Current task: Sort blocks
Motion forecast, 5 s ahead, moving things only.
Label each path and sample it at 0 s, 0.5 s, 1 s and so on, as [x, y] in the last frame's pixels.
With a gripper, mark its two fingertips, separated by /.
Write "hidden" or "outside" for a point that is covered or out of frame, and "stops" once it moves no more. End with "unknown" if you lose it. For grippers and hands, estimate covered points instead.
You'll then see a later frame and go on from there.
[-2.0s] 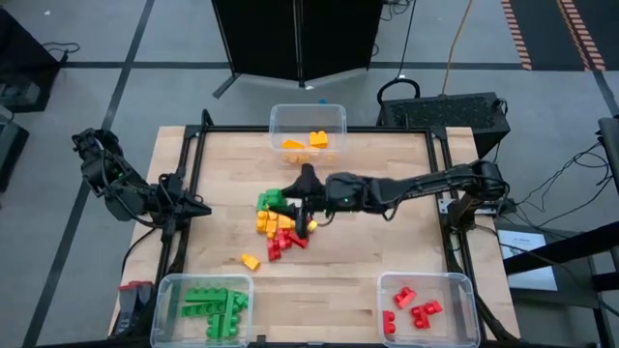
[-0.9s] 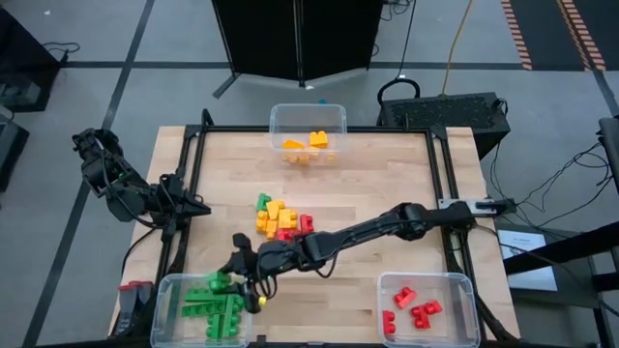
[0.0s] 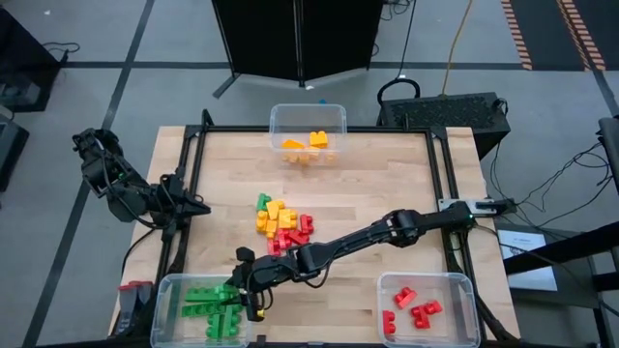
green block: [227, 294] [231, 304] [234, 309] [236, 314] stops
red block: [298, 239] [298, 239] [298, 239] [298, 239] [298, 239] [298, 239] [298, 239] [298, 239] [298, 240] [303, 249] [307, 255]
red block: [283, 239] [283, 239] [283, 239] [283, 239] [283, 239] [283, 239] [283, 239] [283, 239] [283, 239] [285, 251] [285, 259]
yellow square block: [287, 219] [287, 219] [287, 219] [287, 219] [287, 219] [287, 219] [287, 219] [288, 219] [290, 220] [296, 230] [300, 237]
robot's right gripper: [221, 300]/[220, 288] [222, 301]/[222, 280] [216, 276]/[215, 253] [255, 198]/[259, 179] [246, 203]/[249, 188] [254, 198]/[258, 184] [259, 202]/[263, 188] [263, 206]/[266, 192] [271, 204]/[274, 195] [289, 198]/[292, 191] [276, 185]/[278, 177]

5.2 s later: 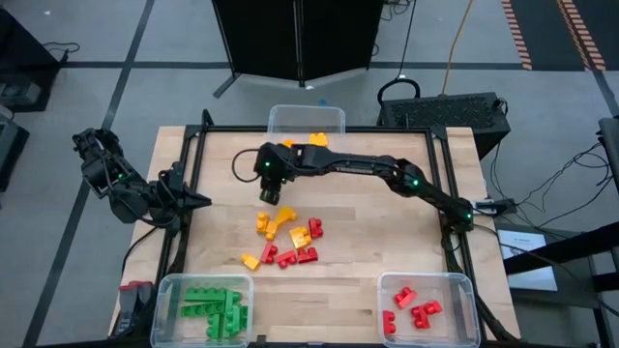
green block: hidden [273, 194] [273, 194] hidden hidden hidden hidden [305, 215] hidden [305, 215] hidden
yellow rounded block: [285, 215] [285, 215] [285, 215] [287, 216] [298, 223] [304, 227] stops
robot's right gripper: [263, 184]/[265, 176] [247, 194]/[249, 187] [256, 186]/[260, 179] [268, 194]/[271, 188] [284, 214]/[287, 208] [300, 217]/[303, 209] [312, 199]/[316, 191] [301, 200]/[307, 196] [299, 216]/[301, 206] [310, 213]/[302, 197] [314, 213]/[300, 204]

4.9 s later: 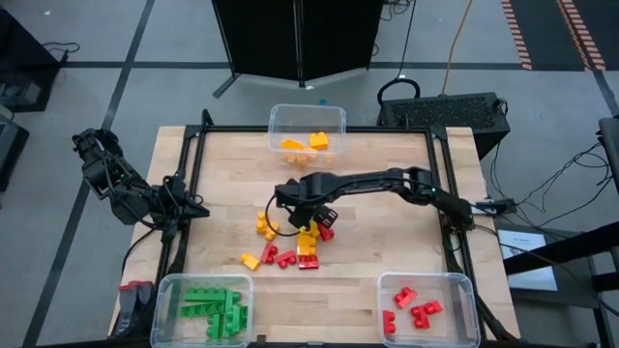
green block: hidden hidden hidden hidden hidden [224, 244] [217, 276] [214, 288] [228, 294] [236, 297] [239, 298]
robot's right gripper: [313, 213]/[299, 202] [312, 216]/[299, 207] [310, 214]/[303, 209] [309, 210]/[303, 203] [267, 204]/[264, 194] [229, 240]/[227, 227] [214, 284]/[212, 269] [211, 296]/[210, 282] [218, 301]/[217, 285] [219, 295]/[217, 273] [313, 209]/[318, 190]

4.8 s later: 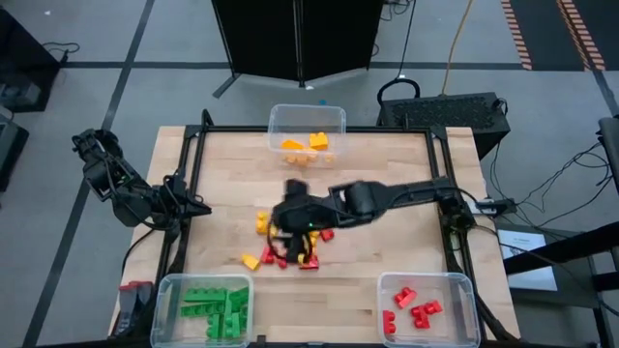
red block: [325, 230] [325, 230] [325, 230] [325, 230] hidden hidden hidden hidden [398, 252] [418, 290] [415, 308]
robot's right gripper: [270, 238]/[271, 217] [331, 209]/[338, 192] [328, 225]/[338, 214] [321, 236]/[332, 227] [323, 238]/[333, 230] [324, 235]/[331, 230] [327, 229]/[333, 221] [355, 223]/[362, 214] [396, 262]/[404, 254] [423, 302]/[433, 294] [419, 314]/[429, 306]

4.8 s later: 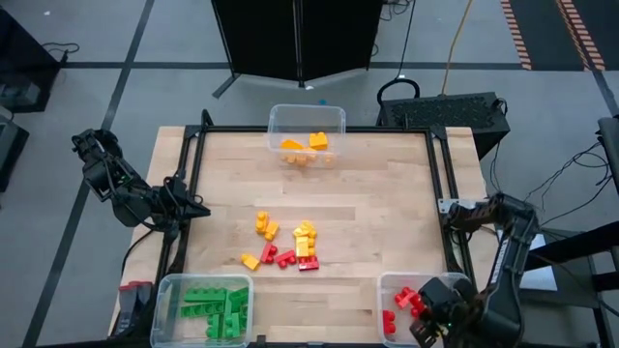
red block: [419, 304] [409, 316] [399, 319] [400, 311] stops
red block: [308, 263] [308, 263] [308, 263] hidden hidden hidden hidden hidden hidden hidden [381, 244]
robot's right gripper: [423, 312]/[432, 304] [420, 311]/[433, 302] [405, 294]/[416, 282] [317, 267]/[321, 252] [312, 271]/[312, 254] [309, 282]/[309, 262] [306, 276]/[307, 257] [307, 268]/[309, 260] [305, 270]/[307, 262] [332, 265]/[332, 256] [381, 253]/[385, 246]

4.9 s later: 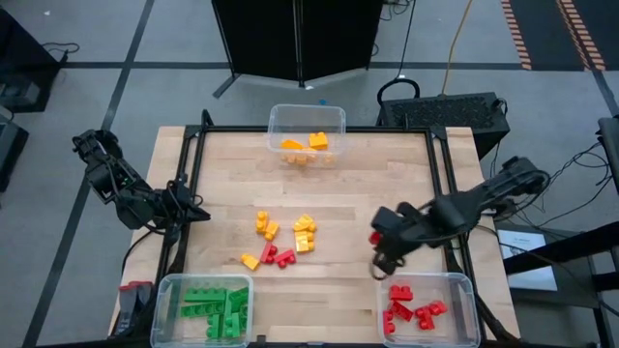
red block: [377, 238] [399, 268] [420, 297] [424, 313] [417, 318] [414, 322] stops
robot's right gripper: [376, 248]/[379, 240] [412, 284]/[416, 276] [431, 316]/[436, 308] [422, 323]/[426, 316] [422, 321]/[428, 311] [419, 327]/[430, 314] [360, 305]/[367, 294] [297, 247]/[303, 229] [308, 218]/[316, 203] [308, 225]/[317, 207] [302, 230]/[311, 212]

